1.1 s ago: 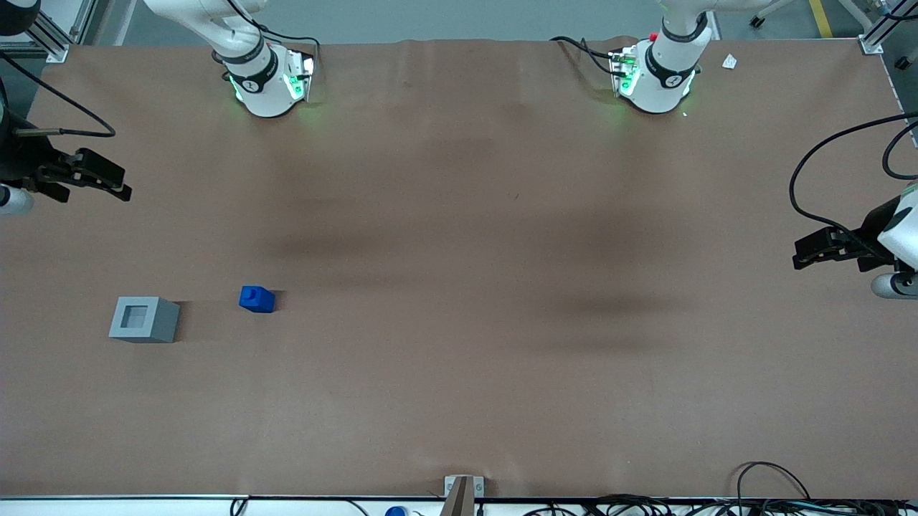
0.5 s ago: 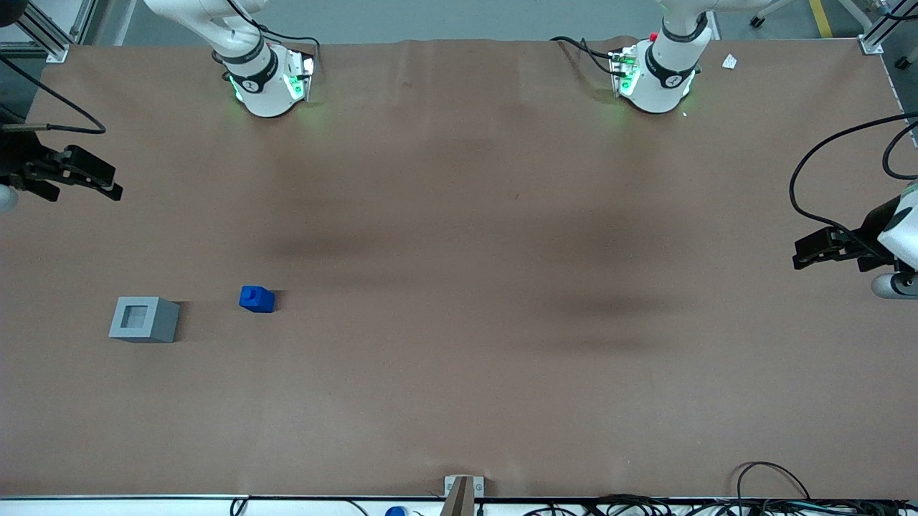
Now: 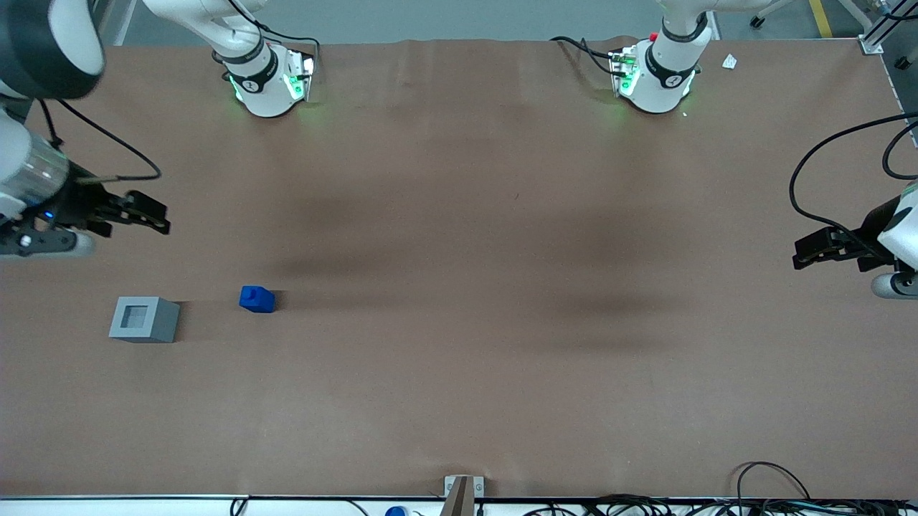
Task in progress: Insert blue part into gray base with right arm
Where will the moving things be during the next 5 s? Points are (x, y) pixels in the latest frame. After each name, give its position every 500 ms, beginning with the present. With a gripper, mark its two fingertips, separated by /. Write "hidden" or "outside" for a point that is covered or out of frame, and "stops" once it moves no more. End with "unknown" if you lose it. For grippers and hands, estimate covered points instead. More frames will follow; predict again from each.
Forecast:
blue part: (257, 300) (257, 300) (257, 300) (257, 300) (257, 300) (249, 302) (215, 306) (162, 309) (112, 311) (119, 312) (126, 312)
gripper: (115, 233)/(168, 230) (175, 263)/(218, 260) (208, 282)/(243, 280) (232, 290)/(261, 290) (238, 293)/(266, 293) (245, 296)/(264, 297) (195, 300)/(215, 303) (109, 298)/(131, 302) (96, 307)/(117, 309) (104, 311)/(125, 314) (114, 310)/(135, 311)

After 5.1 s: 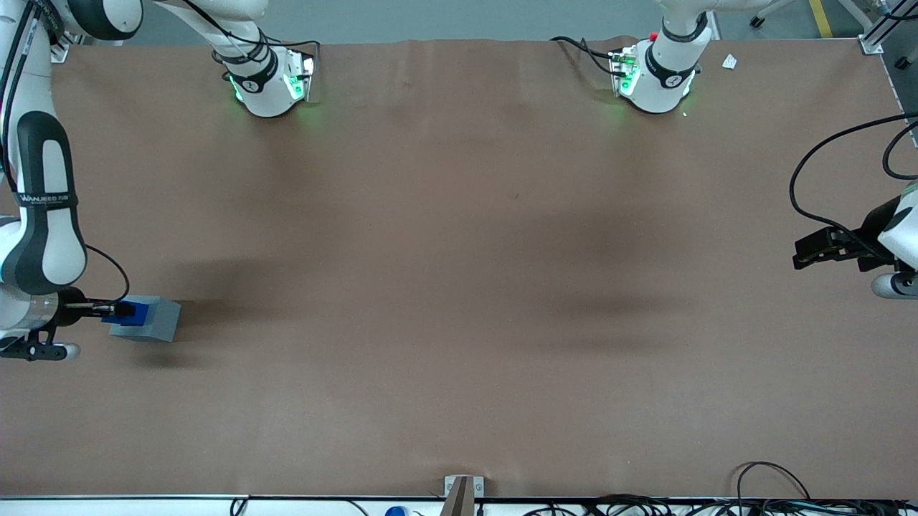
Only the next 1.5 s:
gripper: (115, 309)/(136, 310) (108, 309)/(136, 310) (80, 301)/(123, 303) (59, 272)/(108, 273)

